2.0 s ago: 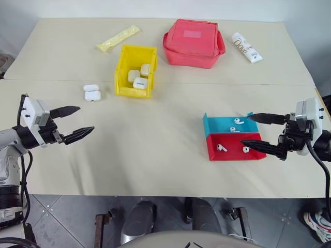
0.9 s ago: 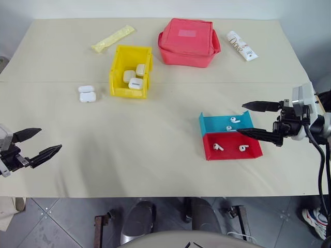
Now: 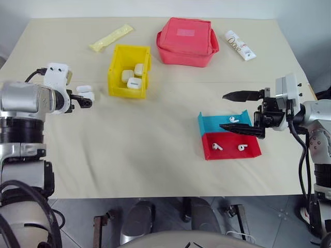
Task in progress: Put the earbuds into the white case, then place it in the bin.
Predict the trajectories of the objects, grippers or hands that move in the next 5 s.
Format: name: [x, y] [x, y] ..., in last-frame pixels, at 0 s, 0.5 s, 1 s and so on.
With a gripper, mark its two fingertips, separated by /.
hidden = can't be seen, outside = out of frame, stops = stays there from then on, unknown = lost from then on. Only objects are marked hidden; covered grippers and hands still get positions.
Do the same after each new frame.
white earbud charging case: [87, 94] [87, 94] [87, 94] [87, 94] [90, 85] [116, 54] [166, 80] [176, 100] [187, 121] [189, 127] [190, 128]
left gripper: [70, 99]/[90, 104] [78, 97]/[97, 98] [79, 97]/[99, 98] [80, 97]/[97, 97] [83, 87]/[100, 90] [114, 53]/[128, 69] [166, 76]/[174, 98] [176, 95]/[182, 119] [186, 114]/[190, 140] [189, 119]/[192, 146] [189, 120]/[193, 147]
right gripper: [222, 97]/[219, 125] [222, 103]/[218, 131] [222, 104]/[218, 131] [223, 105]/[219, 132] [225, 103]/[220, 130] [233, 104]/[227, 131] [237, 124]/[229, 149] [243, 133]/[236, 155] [249, 142]/[243, 161] [249, 144]/[244, 161] [248, 143]/[245, 157]

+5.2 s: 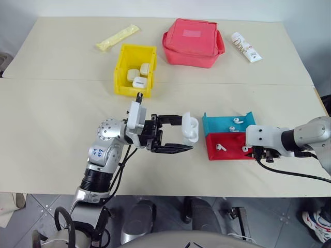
white earbud charging case: [190, 129] [190, 129] [190, 130] [189, 125] [188, 117] [189, 118] [188, 119] [192, 122] [193, 122] [192, 120] [188, 113]
white earbud: [247, 149] [247, 149] [247, 149] [239, 130] [220, 98] [204, 96] [194, 103] [196, 108] [199, 115] [197, 114] [193, 107]
left gripper: [189, 120]/[193, 148] [189, 121]/[193, 148] [189, 121]/[193, 149] [188, 117]/[193, 143] [187, 110]/[193, 136] [188, 109]/[193, 136] [188, 110]/[192, 137] [191, 113]/[195, 140] [193, 114]/[196, 141] [192, 112]/[195, 139] [187, 105]/[192, 131]
right gripper: [247, 143]/[245, 156] [247, 144]/[245, 154] [246, 146]/[245, 152] [238, 126]/[236, 133] [219, 93]/[215, 102] [201, 91]/[198, 100] [192, 97]/[188, 106] [194, 102]/[191, 112] [198, 109]/[195, 118] [201, 97]/[195, 126] [235, 110]/[223, 141]

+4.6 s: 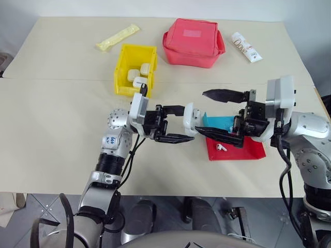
white earbud charging case: [192, 120] [187, 111] [182, 103] [185, 108] [186, 113] [186, 114] [186, 116] [185, 117] [185, 117] [189, 114] [192, 111]
white earbud: [197, 114] [192, 105] [187, 97] [189, 102] [190, 107] [190, 108] [190, 110] [189, 111] [189, 111] [193, 108] [196, 105]
white earbud: hidden hidden [239, 121] [239, 121] [237, 121] [235, 120] [235, 120] [234, 119] [232, 117] [221, 109] [210, 101]
left gripper: [191, 111]/[195, 138] [186, 104]/[191, 130] [181, 97]/[188, 121] [184, 101]/[190, 126] [185, 107]/[190, 131] [186, 107]/[190, 132] [185, 109]/[189, 134] [184, 110]/[189, 135] [184, 110]/[189, 135] [188, 107]/[192, 132] [191, 104]/[196, 129]
right gripper: [202, 94]/[194, 128] [243, 114]/[230, 144] [285, 135]/[265, 160] [265, 113]/[253, 138] [249, 109]/[241, 126] [241, 111]/[234, 124] [237, 112]/[231, 123] [234, 114]/[229, 123] [231, 114]/[227, 120] [220, 105]/[216, 113] [209, 96]/[205, 105]

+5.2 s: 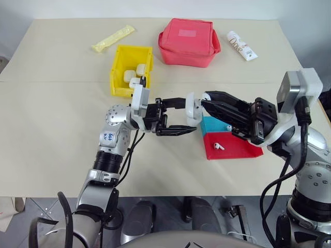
white earbud charging case: [194, 110] [193, 110] [192, 111] [191, 112] [190, 113] [190, 112] [192, 110] [188, 110] [188, 118] [186, 115] [170, 90]
white earbud: [198, 104] [197, 104] [196, 104] [196, 105] [195, 106] [195, 106] [197, 104] [194, 106] [192, 114] hidden hidden
white earbud: [205, 98] [198, 108] [196, 112] [195, 115] [194, 116] [196, 115] [196, 116] [191, 118] [190, 125] [192, 125] hidden
left gripper: [193, 103]/[197, 128] [192, 104]/[197, 128] [191, 105]/[196, 129] [191, 106]/[195, 130] [190, 106]/[193, 130] [190, 105]/[193, 130] [191, 103]/[195, 128] [189, 104]/[188, 128] [188, 111]/[185, 132] [185, 106]/[184, 128] [167, 84]/[171, 102]
right gripper: [205, 92]/[201, 102] [198, 103]/[194, 112] [196, 107]/[192, 116] [195, 109]/[192, 118] [194, 111]/[192, 120] [199, 109]/[196, 120] [206, 109]/[202, 120] [228, 116]/[227, 120] [203, 97]/[202, 100] [191, 106]/[190, 111] [219, 109]/[214, 121]

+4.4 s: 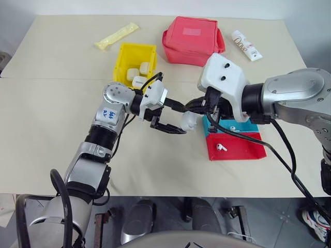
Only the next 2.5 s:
white earbud charging case: [189, 120] [173, 95] [157, 70] [140, 56] [132, 71] [129, 73]
left gripper: [189, 111]/[187, 133] [170, 88]/[174, 108] [152, 66]/[161, 82] [135, 51]/[148, 65] [128, 61]/[142, 80] [113, 87]/[121, 112]
right gripper: [185, 106]/[185, 109] [213, 108]/[209, 119] [241, 110]/[234, 129] [254, 113]/[245, 136] [255, 117]/[245, 140] [266, 121]/[261, 145]

